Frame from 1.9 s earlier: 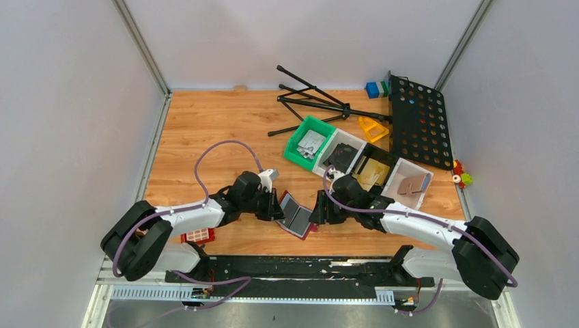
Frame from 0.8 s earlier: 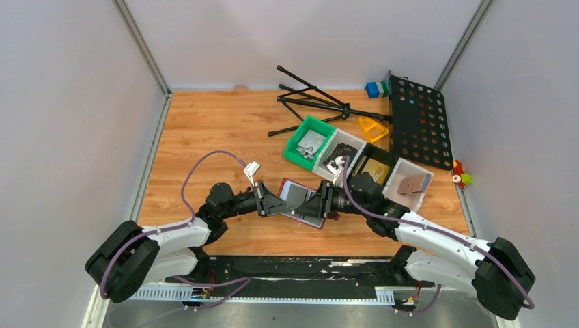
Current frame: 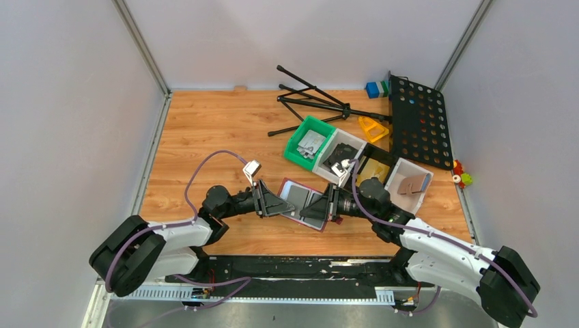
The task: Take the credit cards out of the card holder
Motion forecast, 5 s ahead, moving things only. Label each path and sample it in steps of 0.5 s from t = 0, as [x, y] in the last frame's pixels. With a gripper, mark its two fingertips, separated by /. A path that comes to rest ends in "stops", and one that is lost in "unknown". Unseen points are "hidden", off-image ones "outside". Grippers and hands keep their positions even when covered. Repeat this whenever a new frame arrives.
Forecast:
red card holder: [303, 204] [303, 205] [302, 205] [302, 204] [302, 202] [300, 201] [296, 201] [296, 200] [293, 194] [292, 189] [292, 187]
dark credit card: [314, 209] [314, 210] [313, 211] [313, 210] [313, 209] [309, 206] [302, 203] [307, 206] [306, 198] [306, 192] [307, 190]
robot's left gripper: [295, 208]/[295, 206] [293, 206]/[293, 206] [292, 206]/[292, 206] [292, 206]/[292, 206] [292, 205]/[292, 205] [294, 205]/[294, 205] [297, 209]/[298, 210] [293, 206]/[293, 206] [289, 200]/[289, 200] [287, 194]/[287, 194] [287, 191]/[287, 191]
robot's right gripper: [300, 212]/[301, 212] [302, 214]/[302, 213] [302, 213]/[304, 213] [302, 211]/[304, 211] [301, 209]/[302, 209] [301, 209]/[302, 209] [299, 210]/[299, 210] [305, 209]/[313, 208] [312, 207]/[326, 209] [310, 207]/[318, 208] [316, 204]/[318, 200]

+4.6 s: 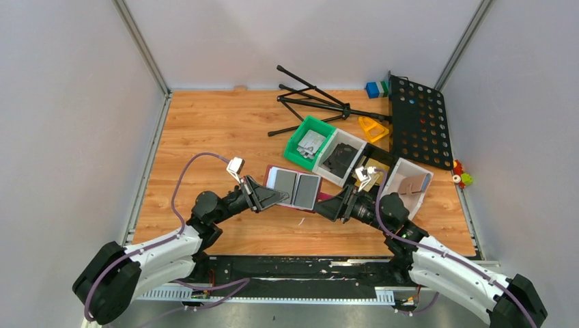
red card holder: [292, 188] [292, 187] [292, 186] [293, 187] [295, 193] [297, 197] [294, 197] [298, 198] stops
robot's left gripper: [288, 193]/[288, 193] [287, 191]/[287, 191] [287, 191]/[287, 191] [286, 192]/[285, 191] [271, 184]/[274, 185] [295, 202]/[297, 203] [295, 200]/[295, 200] [293, 201]/[293, 201] [291, 199]/[291, 198] [294, 203]/[294, 203] [293, 203]/[293, 203]

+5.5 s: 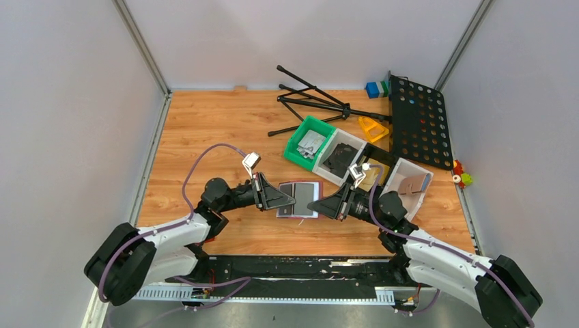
red card holder: [299, 199] [297, 201] [298, 202] [297, 203] [295, 204] [298, 204] [299, 203] [315, 207] [322, 216] [327, 216] [327, 215]
dark credit card: [304, 199] [302, 201] [302, 202] [300, 203] [300, 203] [300, 203] [298, 202] [291, 193] [303, 179] [326, 156] [338, 159]
robot's left gripper: [295, 200]/[295, 200] [295, 201]/[295, 201] [294, 202]/[294, 202] [293, 203]/[293, 203] [296, 204]/[296, 203] [294, 203]/[294, 202] [292, 202]/[292, 202] [286, 192]/[286, 192] [299, 181]/[299, 181] [329, 158]/[329, 158] [343, 154]/[344, 154]
robot's right gripper: [308, 205]/[308, 205] [306, 205]/[306, 206] [308, 205]/[308, 205] [308, 206]/[308, 206] [306, 206]/[307, 206] [309, 206]/[309, 206] [310, 205]/[310, 205] [320, 209]/[320, 209] [336, 221]/[336, 221] [341, 221]/[341, 221] [340, 219]/[341, 219]

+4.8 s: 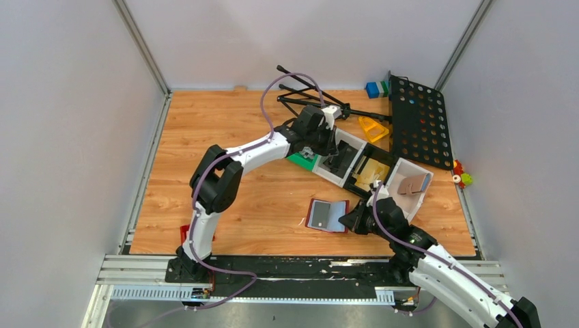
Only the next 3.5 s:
red card holder: [327, 216] [327, 215] [327, 214] [325, 211] [317, 200] [310, 193] [307, 193] [304, 193]
robot's left gripper: [338, 154]/[338, 154] [338, 156]/[345, 159] [303, 153]/[315, 159] [252, 179]/[274, 186] [264, 198]/[281, 207] [280, 200]/[289, 206] [290, 200]/[292, 200] [287, 194]/[284, 195]
robot's right gripper: [340, 220]/[341, 220] [340, 218]/[341, 218] [340, 218]/[340, 218] [340, 219]/[341, 219] [326, 202]/[326, 203] [319, 196]/[320, 196] stops

